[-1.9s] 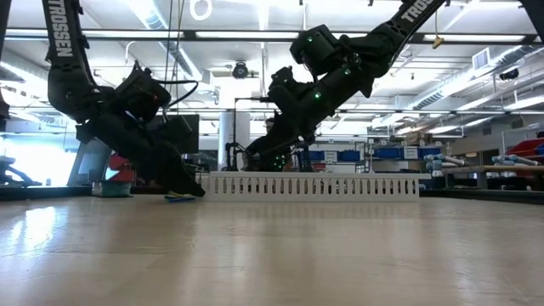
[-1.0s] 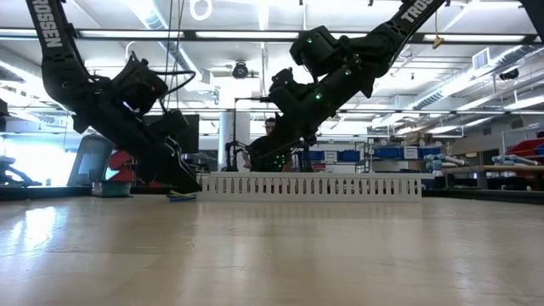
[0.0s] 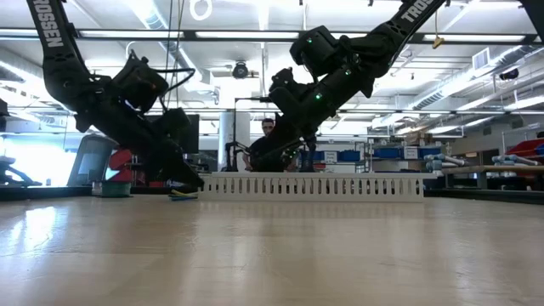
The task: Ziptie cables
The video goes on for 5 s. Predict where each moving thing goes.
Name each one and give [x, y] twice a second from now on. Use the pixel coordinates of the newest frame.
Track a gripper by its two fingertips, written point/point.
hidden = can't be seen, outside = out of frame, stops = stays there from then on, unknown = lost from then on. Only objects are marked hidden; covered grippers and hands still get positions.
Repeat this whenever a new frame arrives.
white slotted cable duct: [314, 187] [314, 187] [314, 187] [319, 187] [324, 187] [326, 187] [322, 187] [317, 186] stops
robot's left gripper: [202, 179]/[204, 184] [197, 185]/[199, 191] [206, 169]/[211, 175] [205, 174]/[209, 181] [220, 195]/[222, 199] [229, 202]/[229, 201] [231, 198]/[232, 197] stops
robot's right gripper: [259, 152]/[259, 152] [259, 152]/[259, 152] [258, 152]/[258, 152] [258, 152]/[258, 152] [256, 151]/[256, 151] [262, 156]/[262, 156] [262, 155]/[262, 155] [262, 156]/[262, 156] [229, 187]/[229, 187] [228, 146]/[228, 146] [231, 152]/[231, 152]

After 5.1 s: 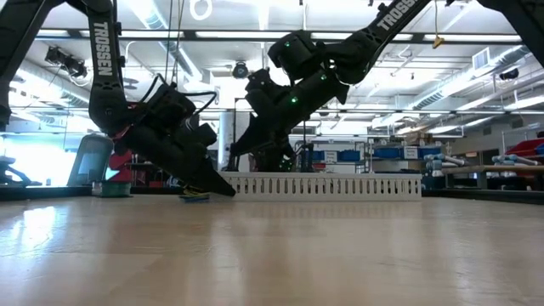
robot's left gripper: [232, 196]/[235, 194] [229, 167]/[229, 162] [209, 122]/[206, 116] [192, 112]/[192, 111] [177, 94]/[177, 94] [166, 93]/[166, 93] [146, 88]/[146, 88] [146, 86]/[146, 86] [147, 82]/[147, 82] [147, 76]/[147, 76] [150, 84]/[150, 84]
robot's right gripper: [231, 151]/[231, 151] [242, 143]/[242, 143] [282, 145]/[282, 145] [317, 153]/[317, 153] [328, 142]/[328, 142] [331, 139]/[331, 139] [381, 132]/[381, 132] [400, 125]/[400, 125] [415, 99]/[415, 99] [415, 104]/[415, 104] [416, 105]/[416, 105]

